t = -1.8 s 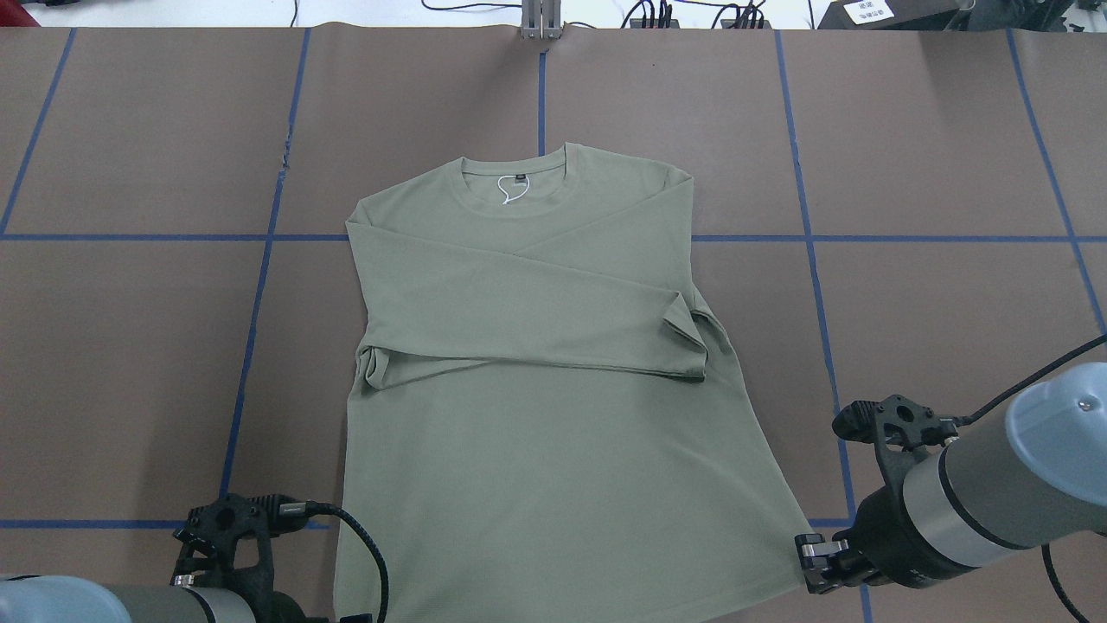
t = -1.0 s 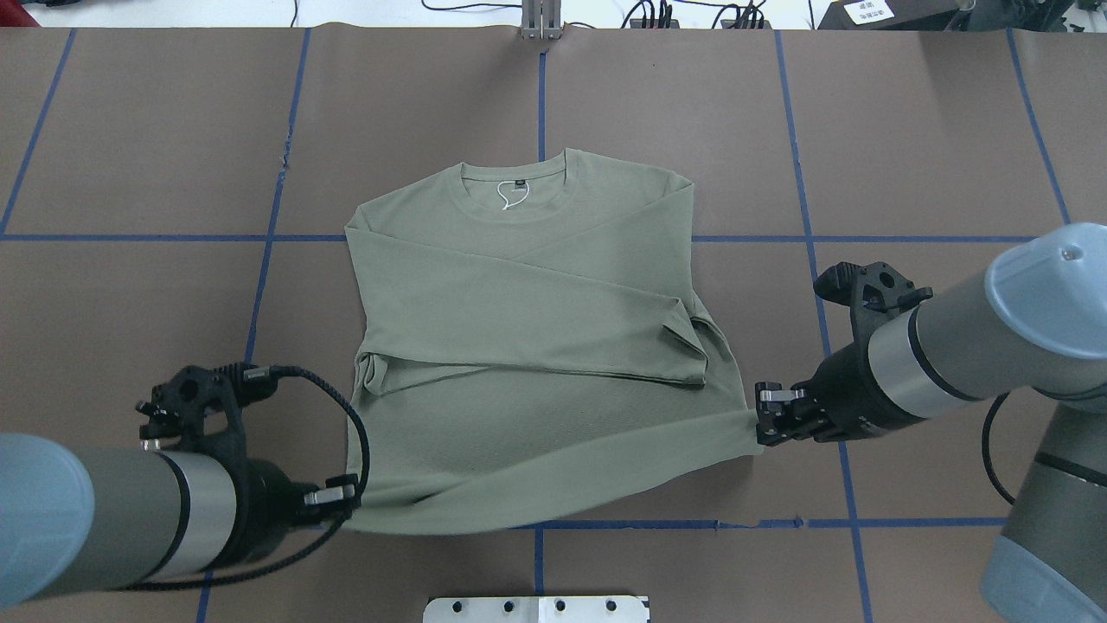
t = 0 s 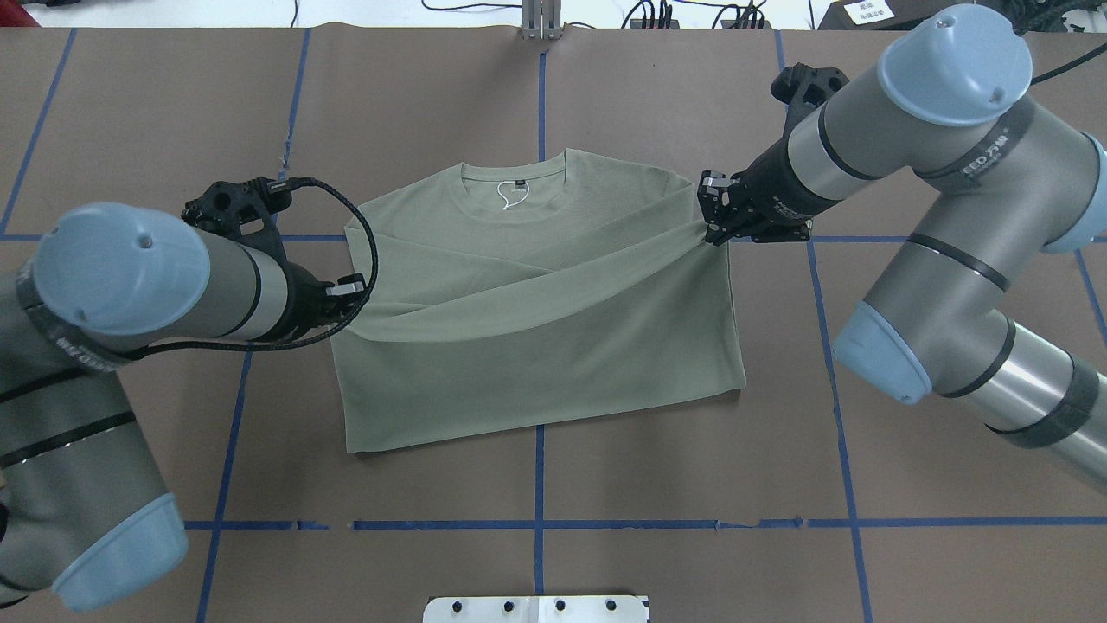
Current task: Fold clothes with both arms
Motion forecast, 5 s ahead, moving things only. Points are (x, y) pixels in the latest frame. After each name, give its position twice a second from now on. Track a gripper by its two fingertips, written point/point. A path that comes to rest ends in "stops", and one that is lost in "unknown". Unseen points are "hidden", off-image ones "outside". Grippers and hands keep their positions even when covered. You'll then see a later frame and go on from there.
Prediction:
green long-sleeve shirt: (538, 301) (534, 293) (531, 286) (529, 278) stops
robot's left gripper: (340, 315)/(344, 313) (336, 253)/(340, 251) (333, 237)/(336, 235) (336, 218)/(339, 217) (338, 203)/(342, 202) (349, 197)/(352, 195) (350, 198)/(355, 196) (316, 197)/(372, 177) (314, 187)/(374, 166) stops
robot's right gripper: (711, 236)/(714, 238) (703, 195)/(706, 196) (679, 168)/(681, 169) (689, 153)/(691, 154) (688, 144)/(690, 145) (680, 140)/(682, 141) (665, 136)/(689, 147) (651, 133)/(706, 157) (675, 222)/(733, 242) (697, 300)/(757, 315) (687, 331)/(741, 342)

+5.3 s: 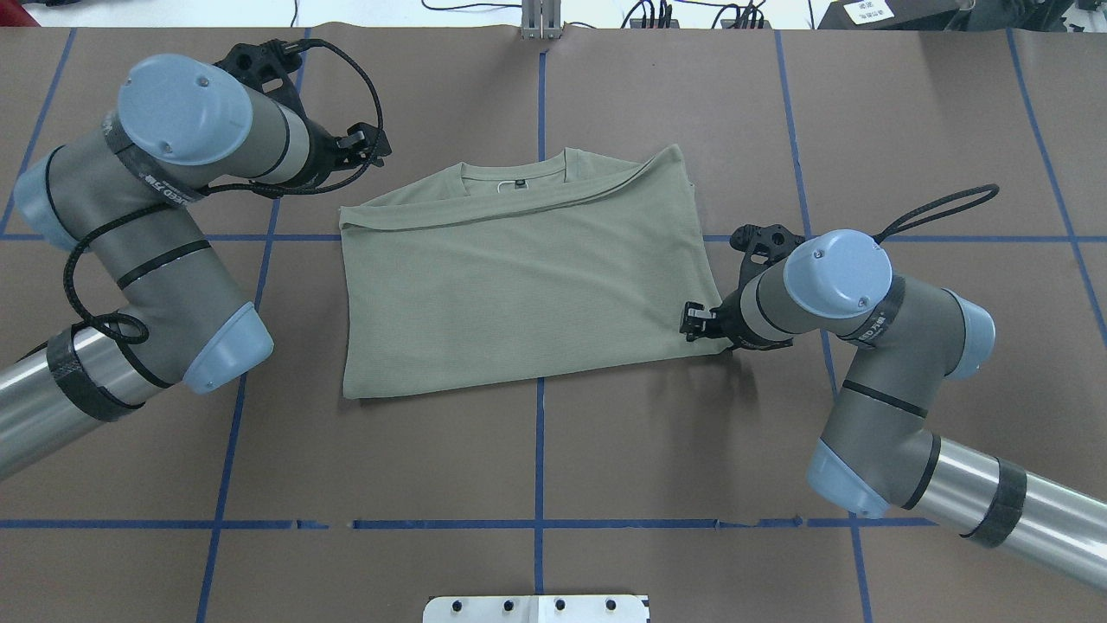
green long-sleeve shirt: (533, 273) (547, 282) (588, 302) (660, 360) (696, 412) (708, 431) stops
robot's left gripper: (314, 183)/(377, 160) (315, 184)/(377, 161) (321, 179)/(384, 156) (321, 180)/(384, 156) (319, 182)/(382, 158) (331, 199)/(394, 177) (396, 317)/(458, 289) (446, 417)/(506, 388) (463, 435)/(520, 403) (470, 438)/(522, 407) (486, 434)/(520, 411)
robot's right gripper: (688, 333)/(734, 343) (704, 335)/(708, 336) (766, 361)/(770, 362) (830, 466)/(835, 466) (832, 606)/(839, 607) (795, 583)/(846, 587) (781, 390)/(849, 413) (781, 314)/(847, 343) stops

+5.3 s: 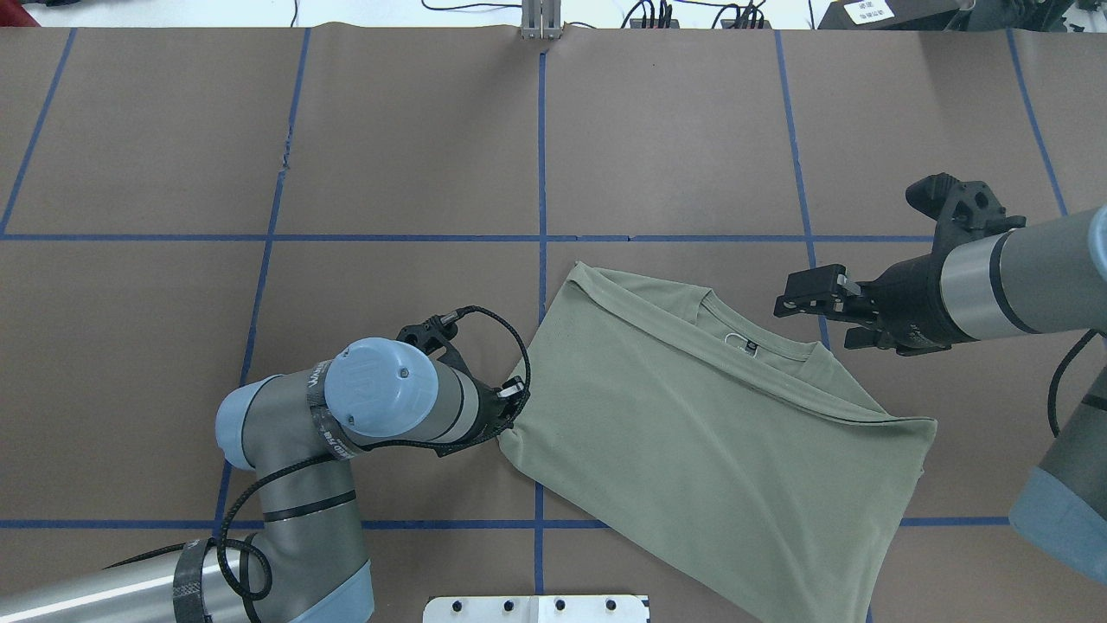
green long-sleeve shirt: (714, 436) (691, 425) (666, 412) (613, 375) (576, 332) (556, 296) (551, 278) stops
robot's left gripper: (500, 426)/(509, 419) (496, 391)/(499, 389) (460, 320)/(462, 318) (423, 251)/(426, 250) (420, 184)/(423, 183) (448, 128)/(451, 127) (473, 100)/(477, 98) (441, 94)/(486, 81) (378, 114)/(434, 100) (310, 158)/(368, 146) (297, 172)/(355, 160)
robot's right gripper: (778, 308)/(843, 338) (780, 306)/(844, 335) (784, 300)/(847, 330) (779, 294)/(843, 324) (779, 292)/(842, 322) (782, 289)/(845, 321) (783, 287)/(846, 319) (777, 289)/(840, 320) (714, 293)/(783, 314) (642, 318)/(711, 315) (626, 368)/(689, 346)

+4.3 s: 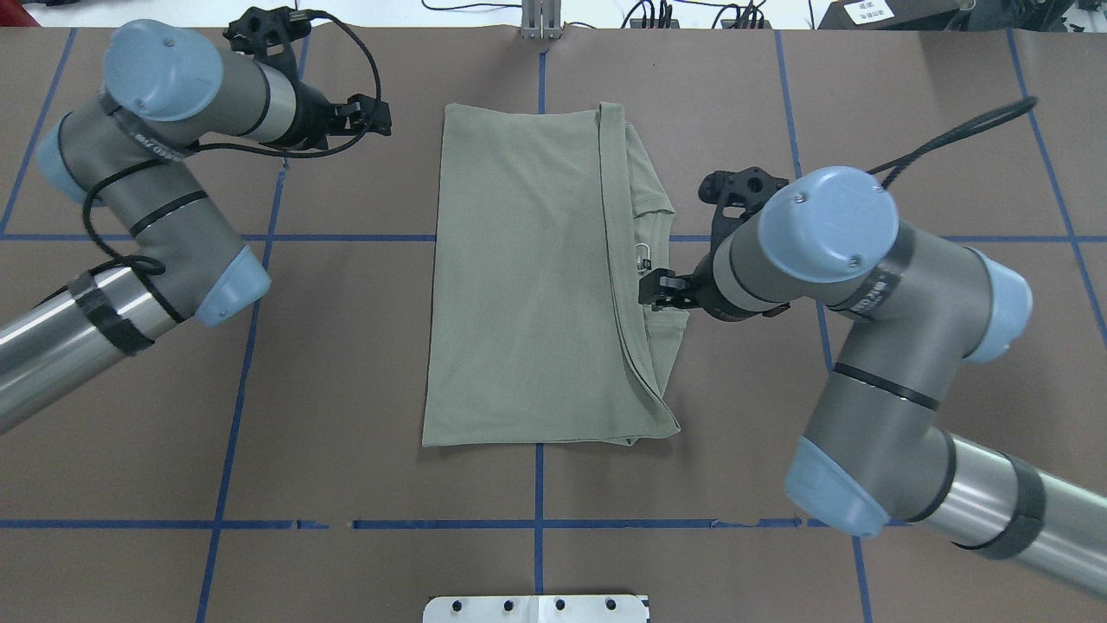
robot's left gripper: (329, 142)/(387, 130) (299, 169)/(357, 157) (296, 176)/(354, 163) stops
robot's right gripper: (660, 304)/(730, 311) (628, 354)/(694, 337) (628, 375)/(688, 349) (634, 379)/(692, 352) (639, 378)/(697, 352) (670, 370)/(729, 347) (688, 354)/(750, 332) (644, 318)/(704, 297) (628, 304)/(685, 284) (653, 288)/(710, 269) (665, 279)/(724, 261)

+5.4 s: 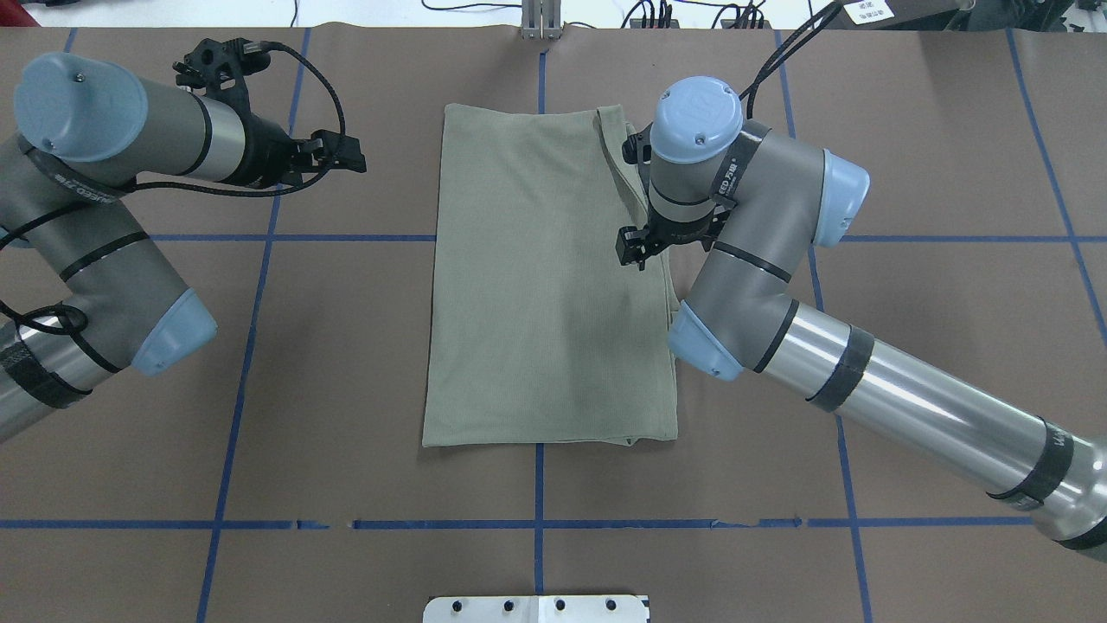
robot's left gripper: (304, 177)/(362, 165) (311, 169)/(369, 156) (314, 165)/(373, 153) (315, 166)/(374, 153) (327, 160)/(386, 148) stops
robot's right gripper: (643, 265)/(702, 247) (635, 233)/(691, 214) (643, 215)/(697, 196) (651, 205)/(705, 187) (669, 192)/(724, 174) (628, 162)/(684, 144) (615, 148)/(668, 129) (608, 152)/(660, 133) (610, 154)/(663, 135) (659, 134)/(711, 115) (682, 117)/(736, 98)

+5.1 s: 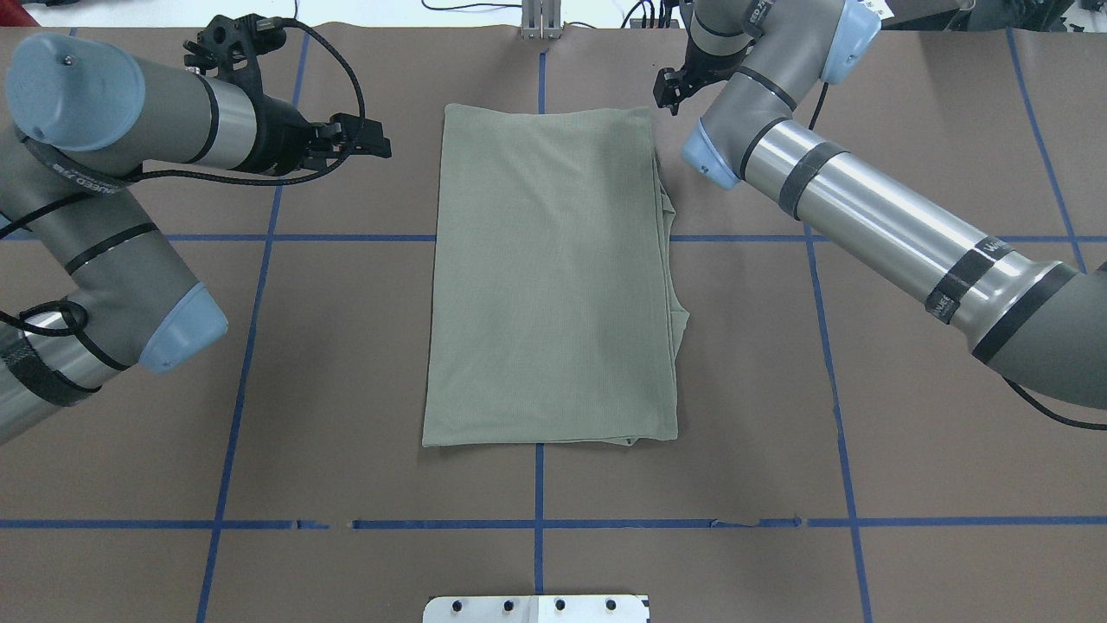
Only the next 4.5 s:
robot's left gripper: (328, 162)/(387, 150) (329, 197)/(386, 180) (371, 289)/(425, 257) (428, 393)/(479, 356) (426, 427)/(478, 390) (419, 432)/(472, 395) (417, 439)/(470, 403) (419, 440)/(468, 406) (423, 439)/(465, 412) (429, 438)/(466, 414)
robot's right gripper: (675, 111)/(729, 93) (661, 125)/(719, 108) (663, 198)/(723, 185) (674, 260)/(737, 255) (676, 284)/(741, 279) (673, 289)/(738, 283) (675, 285)/(740, 280) (677, 280)/(742, 276) stops

